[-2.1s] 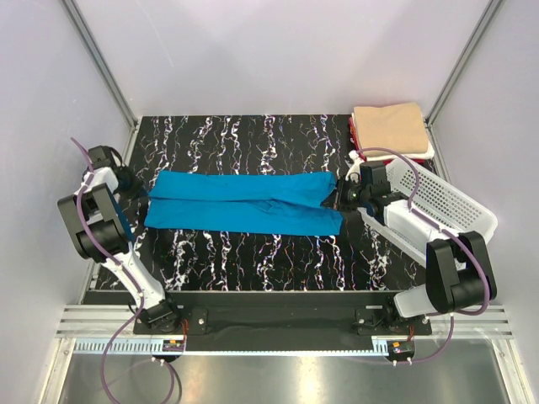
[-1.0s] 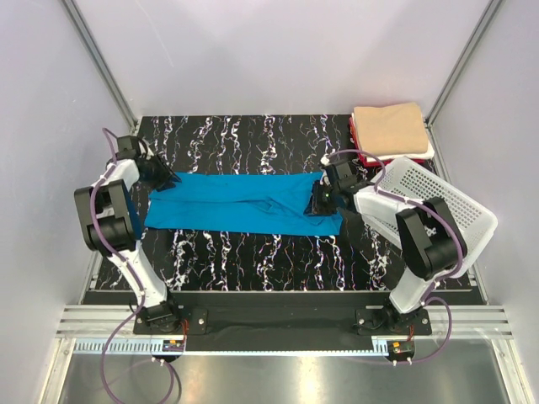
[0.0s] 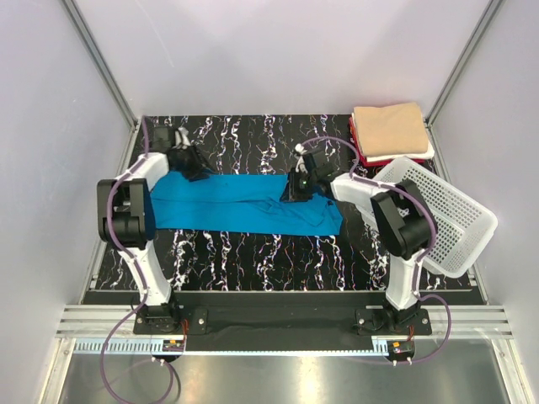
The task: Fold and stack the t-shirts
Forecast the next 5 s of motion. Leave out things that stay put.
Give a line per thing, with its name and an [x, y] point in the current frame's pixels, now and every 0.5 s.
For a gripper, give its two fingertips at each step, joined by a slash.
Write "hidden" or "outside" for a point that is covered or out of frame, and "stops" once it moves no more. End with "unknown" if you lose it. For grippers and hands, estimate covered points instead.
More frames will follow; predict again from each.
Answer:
blue t-shirt: [244, 203] [244, 203] [243, 202] [242, 197] [244, 189] [250, 187] [256, 194] [259, 189] [265, 182] [267, 183] [276, 196]
robot's left gripper: [208, 176]/[214, 171] [211, 192]/[217, 188] [203, 191]/[209, 187] [201, 190]/[207, 186] [188, 181]/[195, 176] [196, 215]/[203, 210] [218, 237]/[224, 233] [221, 209]/[230, 206] [238, 237]/[246, 236] [238, 255]/[246, 255] [271, 272]/[279, 274]
robot's right gripper: [282, 200]/[284, 200] [282, 204]/[285, 204] [320, 184]/[321, 184] [320, 173]/[320, 173] [309, 142]/[309, 142] [309, 137]/[313, 139] [314, 163]/[314, 163] [317, 163]/[317, 163] [321, 146]/[322, 146] [324, 148]/[327, 149] [319, 150]/[321, 151]

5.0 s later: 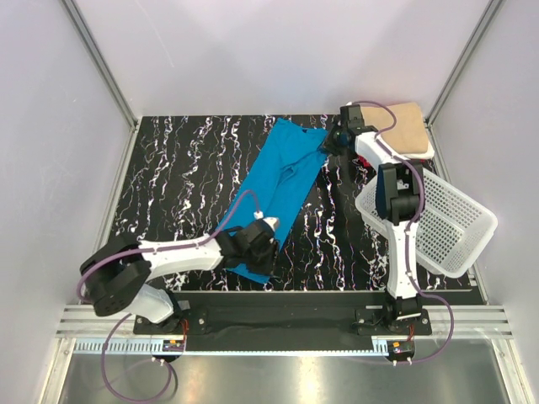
robot's left gripper: [271, 272]/[279, 274] [256, 229]/[267, 230] [225, 250]/[235, 250] [258, 261]/[267, 262] [249, 263]/[259, 264] [235, 276]/[248, 277] [229, 270]/[242, 268] [237, 271]/[248, 269] [242, 273]/[242, 273] [238, 277]/[246, 275] [243, 278]/[243, 278]
robot's right gripper: [319, 150]/[321, 151] [313, 148]/[314, 148] [297, 142]/[300, 143] [314, 150]/[320, 153] [310, 246]/[318, 248] [311, 266]/[320, 269] [313, 273]/[313, 273] [310, 273]/[316, 274] [313, 278]/[313, 278] stops

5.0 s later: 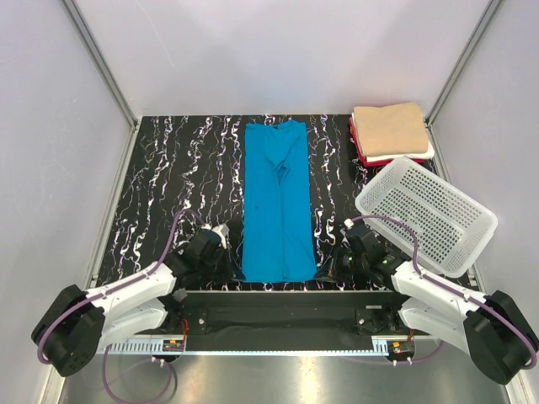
blue t-shirt: [277, 203] [277, 197] [276, 181] [275, 173] [275, 169] [275, 167] [275, 167] [276, 169] [277, 171] [279, 174] [280, 175]
robot's left gripper: [244, 278]/[244, 278] [250, 254]/[250, 254] [250, 208]/[250, 208] [246, 177]/[246, 177] [246, 162]/[246, 162] [240, 163]/[247, 159] [238, 192]/[246, 189] [240, 205]/[246, 203] [242, 207]/[242, 207] [239, 215]/[242, 214] [256, 197]/[259, 196]
robot's right gripper: [315, 277]/[315, 277] [310, 253]/[310, 253] [302, 211]/[302, 211] [299, 173]/[299, 173] [306, 164]/[306, 164] [307, 161]/[310, 162] [310, 185]/[315, 186] [306, 206]/[311, 207] [309, 210]/[309, 210] [312, 216]/[312, 216] [305, 210]/[306, 210]

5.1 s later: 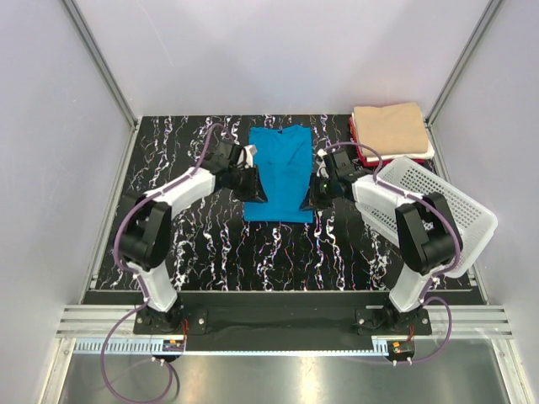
blue t-shirt: [280, 175] [280, 175] [280, 175] [280, 175] [280, 175] [280, 175] [280, 182] [282, 193] [288, 204] [288, 193] [285, 178]
robot's left gripper: [263, 201]/[266, 200] [253, 221]/[257, 220] [236, 214]/[242, 212] [239, 222]/[246, 219] [240, 221]/[247, 217] [243, 220]/[248, 218] [247, 220]/[247, 220] [252, 240]/[252, 240] [253, 246]/[253, 246] [250, 187]/[250, 187] [255, 145]/[255, 145]
robot's right gripper: [302, 209]/[302, 209] [308, 220]/[308, 220] [309, 219]/[317, 222] [309, 223]/[316, 226] [311, 222]/[311, 222] [311, 222]/[311, 222] [311, 221]/[311, 221] [323, 237]/[323, 237] [331, 248]/[331, 248] [328, 191]/[328, 191] [318, 153]/[318, 153]

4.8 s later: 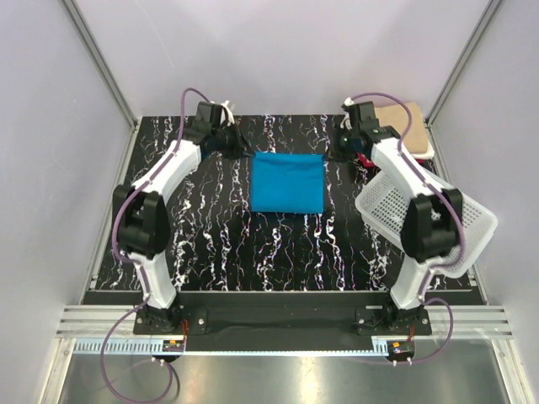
robot's left gripper: [254, 154]/[254, 154] [250, 150]/[252, 149] [247, 147]/[250, 145] [255, 151]/[256, 150] [256, 149]/[258, 147] [241, 143]/[243, 141] [269, 162]/[271, 160] [268, 161]/[270, 159] [252, 159]/[255, 158] [250, 193]/[254, 193] [251, 193]/[255, 193]
robot's right gripper: [324, 159]/[324, 159] [314, 152]/[314, 153] [312, 154]/[322, 157] [313, 164]/[319, 165] [315, 167]/[315, 167] [312, 162]/[319, 165] [317, 167]/[318, 168] [312, 194]/[314, 195] [309, 154]/[320, 157] [309, 162]/[318, 164] [307, 163]/[314, 164]

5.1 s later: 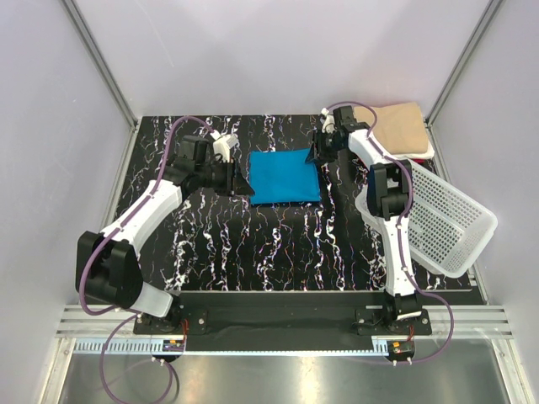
blue t-shirt: [284, 177] [285, 176] [323, 152] [335, 150] [365, 126] [390, 122] [391, 126] [392, 125] [391, 118] stops
robot's right gripper: [307, 163]/[313, 164] [313, 162]/[313, 162] [331, 127]/[331, 127] [348, 124]/[348, 124] [377, 97]/[377, 97] [411, 93]/[411, 93] [419, 108]/[419, 108] [408, 98]/[408, 98] [412, 89]/[412, 89] [417, 98]/[426, 98] [411, 110]/[413, 110]

